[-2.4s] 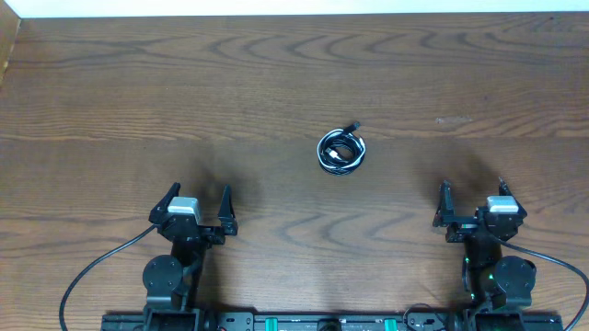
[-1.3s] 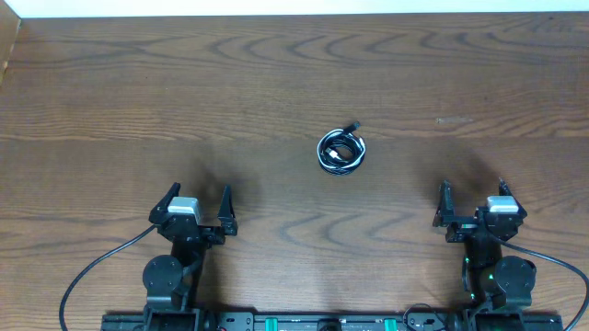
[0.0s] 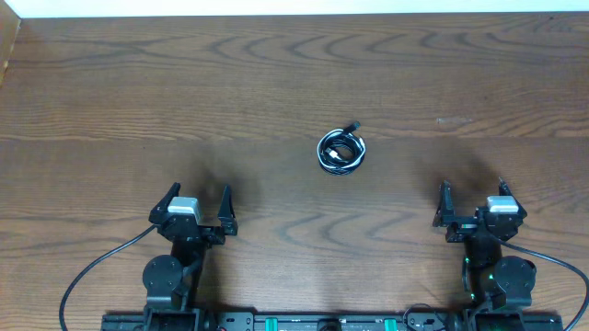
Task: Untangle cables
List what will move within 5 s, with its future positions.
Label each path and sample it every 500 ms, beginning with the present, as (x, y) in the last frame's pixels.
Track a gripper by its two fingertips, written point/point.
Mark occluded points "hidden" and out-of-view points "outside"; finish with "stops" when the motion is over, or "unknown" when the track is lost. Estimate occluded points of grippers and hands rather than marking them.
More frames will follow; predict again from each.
black cable: (341, 151) (341, 151) (341, 151) (341, 151) (341, 151) (341, 151) (338, 150) (320, 157) (347, 147) (351, 182) (348, 217)
white cable: (341, 150) (341, 150) (341, 150) (341, 150) (341, 150) (340, 150) (336, 149) (319, 154) (347, 141) (360, 159) (364, 179)
robot's left gripper: (182, 185)/(229, 188) (235, 184)/(270, 214) (213, 166)/(256, 172) (269, 169)/(295, 159) (251, 188)/(285, 169) (248, 190)/(282, 171) stops
robot's right gripper: (445, 184)/(498, 184) (420, 195)/(459, 173) (429, 192)/(480, 170) (391, 171)/(424, 157) (353, 167)/(372, 167) (345, 160)/(364, 166) (348, 156)/(355, 158) (334, 155)/(334, 155) (348, 114)/(348, 114) (351, 86)/(351, 86) (372, 130)/(372, 130)

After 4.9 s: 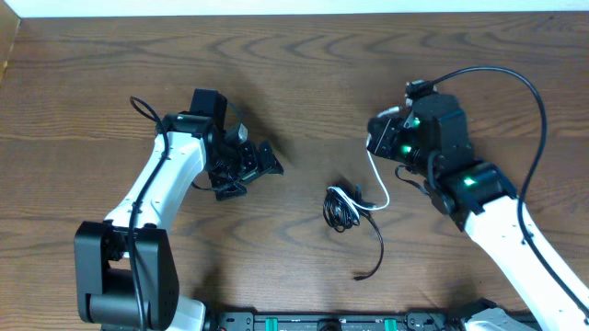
black cable: (348, 217) (348, 217) (347, 216) (347, 216) (341, 200) (352, 170) (371, 160) (329, 182) stops
white cable: (364, 178) (361, 184) (357, 191) (353, 192) (351, 184) (366, 159) (386, 143) (336, 169) (326, 171) stops
robot's right gripper: (370, 123)/(370, 123) (369, 130)/(369, 130) (354, 176)/(387, 172) (336, 206)/(367, 192) (345, 204)/(345, 204) (342, 131)/(343, 131) (368, 129)/(369, 129) (320, 170)/(334, 159) (325, 143)/(369, 126) (343, 157)/(376, 153) (342, 159)/(360, 160)

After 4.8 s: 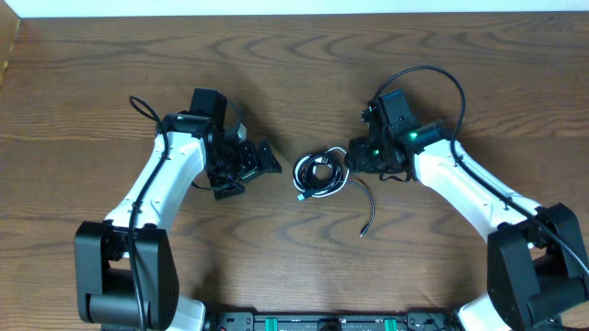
black cable: (328, 180) (328, 180) (363, 124) (358, 123) (325, 158) (311, 172) stops
white cable: (324, 172) (324, 172) (360, 105) (359, 97) (333, 130) (319, 150) (313, 162) (308, 174) (306, 178) (309, 172) (308, 172)
robot's right gripper: (345, 159)/(366, 160) (348, 160)/(348, 160) (346, 69)/(346, 69) (327, 64)/(327, 64) (309, 75)/(309, 75) (360, 101)/(360, 101) (369, 78)/(396, 77) (307, 143)/(352, 134) (290, 164)/(321, 155) (314, 160)/(314, 160) (338, 115)/(338, 115)

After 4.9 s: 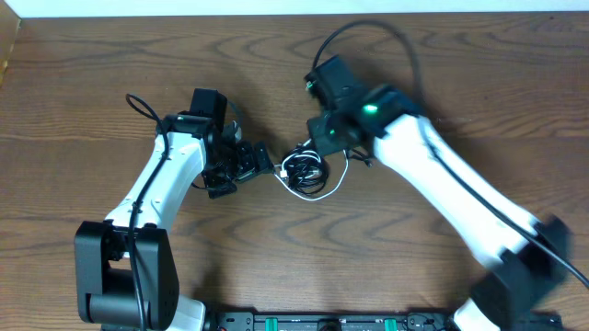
black cable: (312, 169) (312, 169) (312, 169) (316, 169) (315, 164) (314, 159) (317, 155) (316, 156) (324, 154) (333, 154) (333, 154)
white cable: (308, 172) (308, 172) (308, 172) (309, 169) (308, 171) (307, 174) (311, 177) (320, 183) (323, 182) (328, 181) (330, 182)
robot's right gripper: (328, 131)/(328, 131) (312, 135)/(351, 124) (286, 184)/(324, 170) (320, 172)/(320, 172) (321, 125)/(321, 125) (325, 120)/(325, 120) (361, 123)/(361, 123) (293, 127)/(293, 127) (351, 120)/(355, 119) (332, 137)/(378, 131) (338, 175)/(383, 166)

